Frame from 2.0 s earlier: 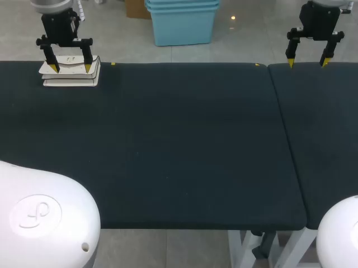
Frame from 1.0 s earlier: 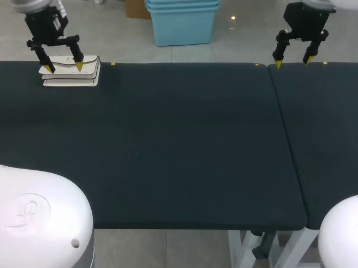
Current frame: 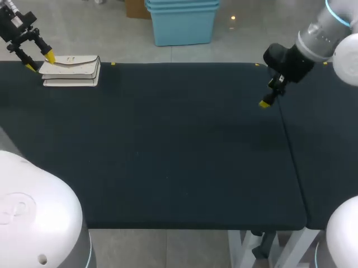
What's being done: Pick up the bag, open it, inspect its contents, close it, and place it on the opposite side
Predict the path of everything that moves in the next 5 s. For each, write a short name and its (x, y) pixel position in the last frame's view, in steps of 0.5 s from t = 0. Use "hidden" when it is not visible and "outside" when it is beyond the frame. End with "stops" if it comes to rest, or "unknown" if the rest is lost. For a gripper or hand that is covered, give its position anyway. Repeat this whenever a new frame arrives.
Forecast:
white handbag: (70, 70) (70, 70) (70, 70) (70, 70) (70, 70) (70, 70) (70, 70) (77, 77) (96, 95) (102, 100) (111, 104)
robot's left gripper: (42, 63) (40, 63) (36, 60) (31, 61) (30, 63) (35, 65) (41, 67) (47, 74) (67, 87) (73, 90) (82, 94)
robot's right gripper: (269, 94) (263, 97) (257, 107) stops

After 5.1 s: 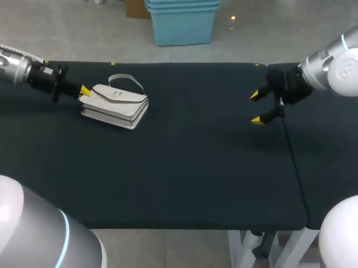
white handbag: (115, 105) (131, 112) (148, 119) (165, 116) (176, 111) (182, 116) (192, 119) (196, 119) stops
robot's left gripper: (86, 94) (104, 105) (115, 113) (135, 112) (147, 111) (153, 113) (164, 114) (168, 114) (156, 105) (148, 90) (143, 83)
robot's right gripper: (256, 108) (256, 108) (255, 108) (255, 108) (255, 109) (255, 109) (255, 109) (255, 109) (255, 103) (248, 98) (240, 102)

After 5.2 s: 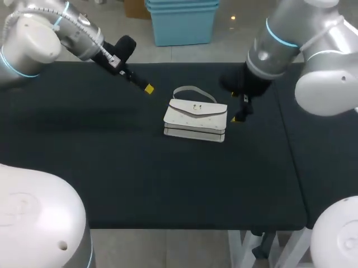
robot's left gripper: (144, 85) (146, 84) (152, 82) (153, 86) (153, 95) (155, 94) (160, 96) (166, 95) (169, 94) (174, 103) (181, 106)
robot's right gripper: (236, 105) (230, 108) (220, 115) (220, 121) (218, 123) (220, 124) (218, 124) stops

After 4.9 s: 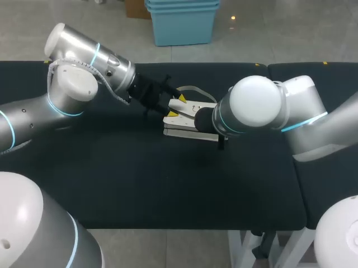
white handbag: (196, 119) (199, 117) (196, 117) (195, 116) (195, 116) (195, 116) (195, 115) (195, 114) (193, 113) (191, 111) (190, 106)
robot's left gripper: (179, 106) (184, 105) (184, 96) (181, 87) (182, 90) (189, 91) (194, 92) (195, 91) (194, 91) (194, 89) (191, 79)
robot's right gripper: (217, 126) (217, 126) (216, 125) (217, 126) (217, 126) (217, 126) (217, 126) (217, 126) (217, 121) (220, 110) (216, 96)

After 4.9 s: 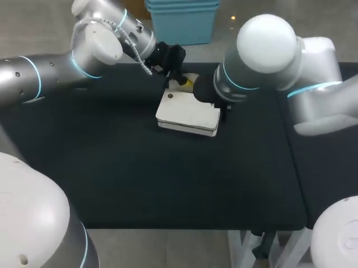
white handbag: (190, 107) (191, 104) (193, 104) (195, 101) (194, 99) (194, 102) (193, 103) (193, 105) (193, 105) stops
robot's left gripper: (190, 81) (189, 75) (190, 74) (190, 70) (190, 66) (190, 67) (191, 68) (189, 71) stops
robot's right gripper: (217, 99) (212, 89) (213, 87) (210, 81) (211, 79) (210, 89) (209, 97) (207, 104) (203, 100) (211, 101) (211, 107)

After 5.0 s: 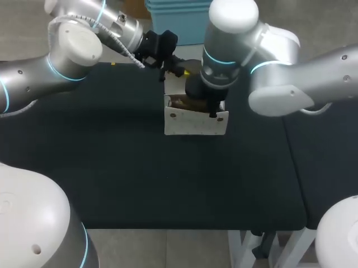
white handbag: (196, 104) (196, 105) (196, 105) (195, 105) (194, 106) (194, 107) (193, 109) (190, 114) stops
robot's left gripper: (188, 71) (189, 71) (189, 71) (189, 72) (189, 72) (189, 72) (189, 80) (188, 90) (185, 92) (186, 92) (189, 91)
robot's right gripper: (211, 107) (209, 108) (209, 108) (209, 107) (209, 103) (210, 95) (211, 107) (205, 116) (199, 127) (208, 120) (212, 124)

